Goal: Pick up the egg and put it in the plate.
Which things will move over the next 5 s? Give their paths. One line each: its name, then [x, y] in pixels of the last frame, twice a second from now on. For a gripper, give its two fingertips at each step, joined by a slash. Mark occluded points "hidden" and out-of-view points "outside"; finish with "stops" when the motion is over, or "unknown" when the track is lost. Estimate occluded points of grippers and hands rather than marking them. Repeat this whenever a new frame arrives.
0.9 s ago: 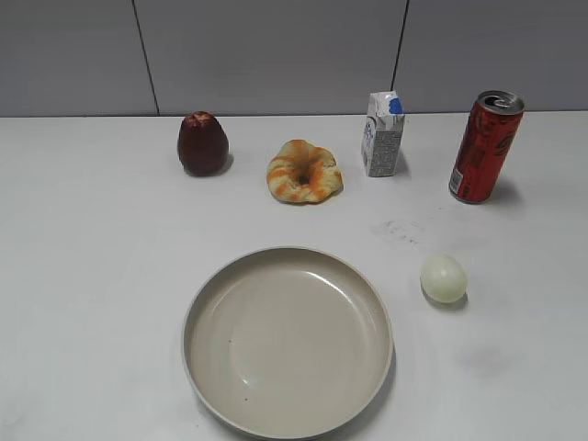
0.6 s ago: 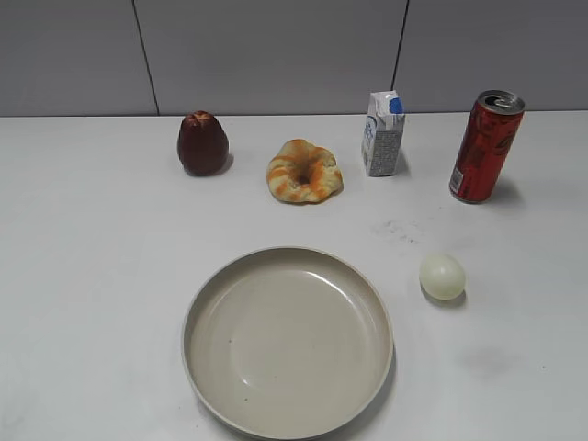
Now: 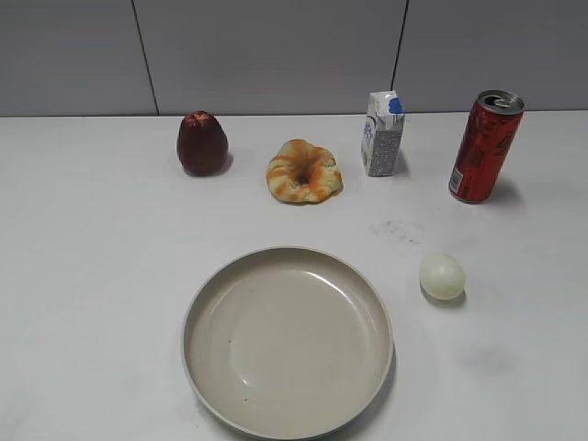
pale egg: [443, 277] [443, 277] [443, 277] [437, 267] [358, 292] [309, 319] [309, 325] stops
robot's right gripper: outside [490, 224]/[545, 219] [411, 274]/[457, 266] [422, 284]/[458, 277] [308, 303]/[344, 285] [283, 315]/[333, 287] [434, 196]/[489, 190] [550, 157]/outside outside outside outside

